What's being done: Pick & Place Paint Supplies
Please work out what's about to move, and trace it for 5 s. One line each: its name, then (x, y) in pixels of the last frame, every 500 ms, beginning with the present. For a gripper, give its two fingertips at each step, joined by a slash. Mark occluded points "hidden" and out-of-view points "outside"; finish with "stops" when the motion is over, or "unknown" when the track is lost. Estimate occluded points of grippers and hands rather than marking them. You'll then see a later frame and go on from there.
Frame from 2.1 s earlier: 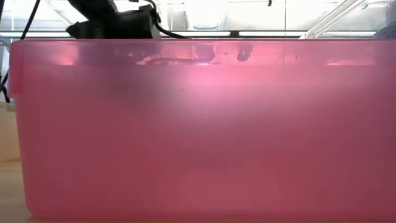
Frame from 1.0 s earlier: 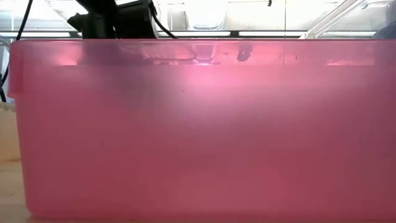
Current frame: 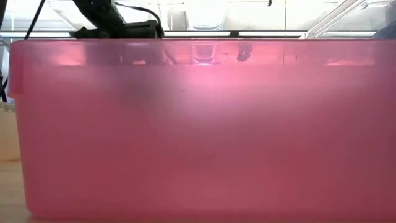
left gripper: (136, 115)/(152, 115) (139, 115)/(153, 115) (141, 115)/(154, 115) (141, 110)/(154, 110) (140, 104)/(152, 104) (141, 98)/(154, 98) (144, 93)/(156, 93) (145, 90)/(158, 90) outside outside outside

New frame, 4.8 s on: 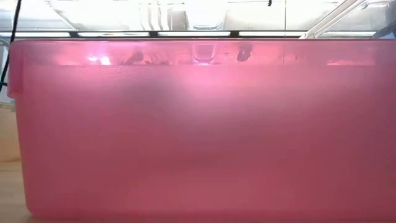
right gripper: outside outside outside (251, 68)/(263, 68) (261, 88)/(283, 88) (260, 100)/(285, 100) (260, 105)/(285, 105) (257, 105)/(282, 105) (254, 111)/(278, 111) (251, 118)/(275, 118) (251, 122)/(275, 122)

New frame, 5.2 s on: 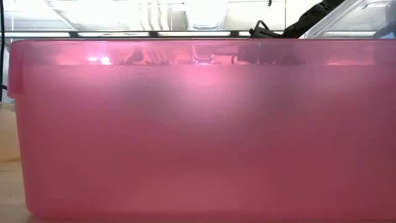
right gripper: (251, 124)/(275, 124) (251, 128)/(273, 128) (251, 126)/(272, 126) (251, 126)/(272, 126) (251, 129)/(272, 129) (252, 133)/(270, 133) (255, 136)/(265, 136) (256, 124)/(262, 124) (254, 93)/(261, 93) (232, 48)/(238, 47) (205, 24)/(212, 23)

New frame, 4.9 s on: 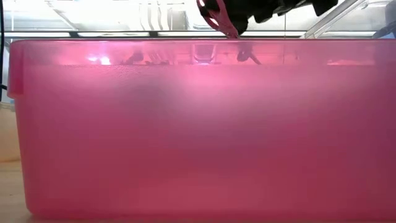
pink item with loops: (223, 25) hidden hidden (114, 199) stops
left gripper: outside outside outside outside outside outside outside outside outside (92, 103)/(117, 103) (105, 104)/(129, 104)
right gripper: (213, 14)/(220, 11) (172, 67)/(179, 69) (161, 77)/(169, 81) (163, 75)/(185, 83) (191, 30)/(203, 34) (236, 7)/(243, 11) (272, 9)/(278, 14) stops

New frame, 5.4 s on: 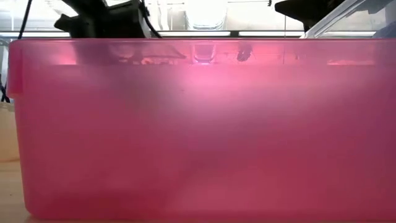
left gripper: (114, 105)/(139, 105) (114, 108)/(139, 108) (114, 111)/(139, 111) (114, 113)/(137, 113) (116, 114)/(137, 114) (121, 111)/(139, 111) (123, 107)/(141, 107) (116, 104)/(134, 104) (110, 105)/(128, 105) (113, 107)/(132, 107) (114, 102)/(133, 102)

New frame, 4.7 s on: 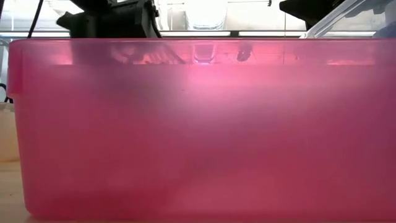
left gripper: (114, 105)/(133, 105) (114, 99)/(133, 99) (111, 99)/(130, 99) (111, 105)/(130, 105) (111, 108)/(130, 108) (111, 108)/(133, 108) (105, 102)/(126, 102) (95, 95)/(116, 95) (90, 91)/(111, 91) (92, 87)/(114, 87) (98, 79)/(119, 79)
right gripper: (279, 5)/(285, 10) (280, 5)/(285, 10) (280, 5)/(285, 10) (280, 5)/(285, 10) (280, 5)/(285, 10) (280, 5)/(285, 10) (281, 5)/(286, 9) (281, 4)/(286, 9) (280, 3)/(286, 7) (257, 6)/(262, 10) (204, 22)/(207, 28)

